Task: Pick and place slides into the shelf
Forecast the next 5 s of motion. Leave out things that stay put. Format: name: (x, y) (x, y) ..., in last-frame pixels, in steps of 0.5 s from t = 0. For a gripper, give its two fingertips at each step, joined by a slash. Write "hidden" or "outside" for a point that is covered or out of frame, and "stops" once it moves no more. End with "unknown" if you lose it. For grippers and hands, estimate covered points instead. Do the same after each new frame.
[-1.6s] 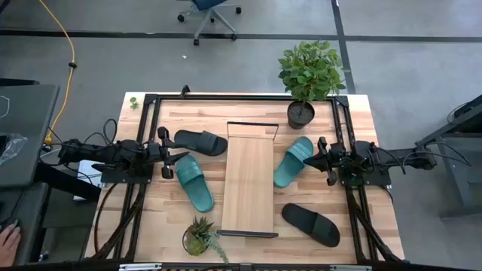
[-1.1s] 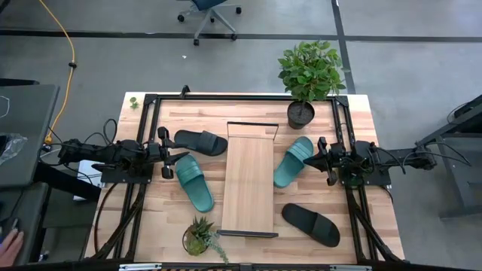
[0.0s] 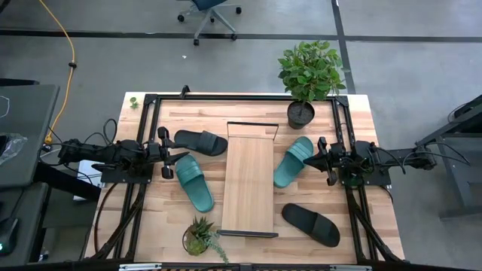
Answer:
robot's right gripper: (303, 162)/(303, 162) (303, 162)/(303, 162) (303, 162)/(303, 162) (303, 161)/(303, 161) (305, 153)/(305, 153) (320, 133)/(319, 133) (303, 151)/(303, 150) (300, 177)/(300, 174) (301, 189)/(301, 186) (311, 202)/(313, 199) (310, 209)/(315, 207)

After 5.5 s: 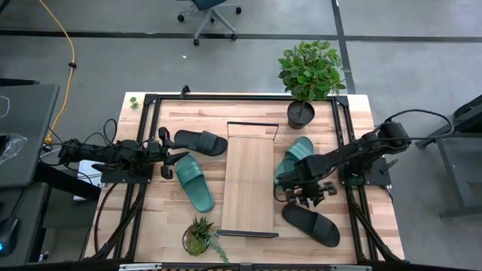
robot's right gripper: (309, 208)/(314, 208) (310, 217)/(316, 217) (313, 222)/(319, 222) (316, 222)/(322, 222) (317, 221)/(323, 221) (315, 223)/(321, 223) (312, 224)/(317, 224) (309, 224)/(315, 225) (309, 225)/(314, 225) (306, 222)/(312, 222) (316, 223)/(322, 223)

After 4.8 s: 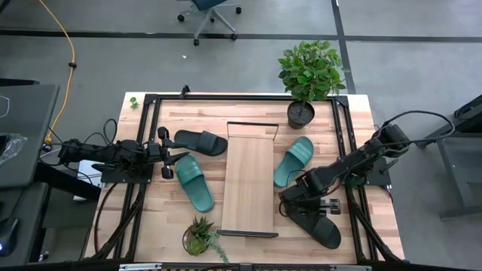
robot's left gripper: (189, 147)/(189, 153) (189, 147)/(189, 153) (189, 147)/(189, 153) (189, 147)/(189, 153) (189, 150)/(189, 156) (189, 153)/(189, 159) (189, 157)/(189, 163) stops
robot's right gripper: (311, 221)/(317, 221) (318, 223)/(323, 223) (319, 217)/(325, 217) (317, 220)/(322, 219) (319, 223)/(324, 222) (323, 227)/(328, 226) (324, 227)/(329, 227) (323, 226)/(328, 226) (325, 227)/(330, 227) (324, 231)/(329, 231) (327, 231)/(328, 231)

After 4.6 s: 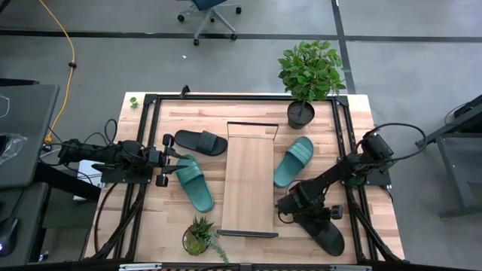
black slide sandal: (319, 231) (318, 225) (317, 219) (311, 210) (294, 189) (281, 169) (265, 151) (240, 151) (238, 160) stops
robot's left gripper: (189, 160)/(188, 166) (189, 160)/(188, 166) (189, 161)/(188, 166) (189, 161)/(188, 166) (189, 161)/(188, 166) (189, 161)/(188, 166) (189, 160)/(187, 165) (188, 158)/(187, 164) (180, 142)/(178, 146) (177, 138)/(174, 142) (172, 134)/(172, 141)
robot's right gripper: (325, 231)/(329, 230) (328, 231)/(328, 231) (331, 225)/(331, 225) (326, 213)/(326, 213) (309, 192)/(309, 192) (296, 173)/(296, 173) (276, 151)/(276, 151) (243, 138)/(243, 138) (236, 148)/(236, 148) (234, 147)/(234, 147) (233, 151)/(233, 151)

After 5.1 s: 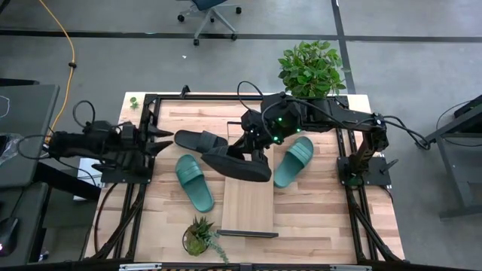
black slide sandal: (237, 164) (237, 165) (237, 165) (237, 166) (237, 165) (237, 163) (237, 156) (238, 149) (237, 150) (239, 152) (244, 151)
robot's left gripper: (175, 135)/(174, 142) (197, 139)/(195, 152) (208, 152)/(200, 172) (212, 153)/(205, 170) (210, 158)/(208, 164) (209, 160)/(208, 162) (209, 162)/(208, 164) (211, 154)/(211, 157) (209, 146)/(209, 147) (218, 149)/(218, 150) (225, 147)/(224, 148)
robot's right gripper: (232, 151)/(232, 151) (231, 153)/(231, 153) (231, 154)/(231, 154) (231, 154)/(231, 154) (230, 153)/(230, 153) (232, 153)/(231, 150) (246, 132)/(247, 127) (265, 105)/(267, 100) (271, 109)/(274, 103) stops

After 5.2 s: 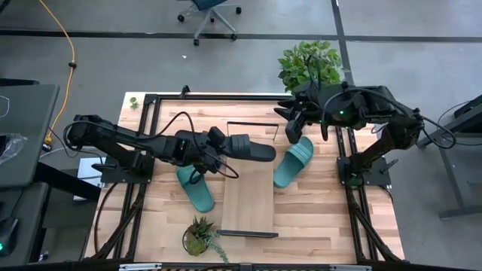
robot's left gripper: (225, 146)/(224, 147) (230, 148)/(229, 149) (230, 148)/(229, 149) (229, 147)/(228, 149) (227, 146)/(225, 149) (228, 148)/(225, 154) (225, 146)/(220, 156) (222, 144)/(220, 152) (218, 142)/(216, 150) (209, 137)/(209, 146) (206, 147)/(206, 156)
robot's right gripper: (275, 110)/(278, 105) (276, 110)/(280, 105) (278, 111)/(281, 106) (278, 111)/(281, 107) (278, 111)/(281, 107) (278, 111)/(281, 107) (278, 111)/(281, 107) (278, 112)/(281, 107) (287, 119)/(290, 115) (269, 146)/(272, 142) (251, 160)/(254, 159)

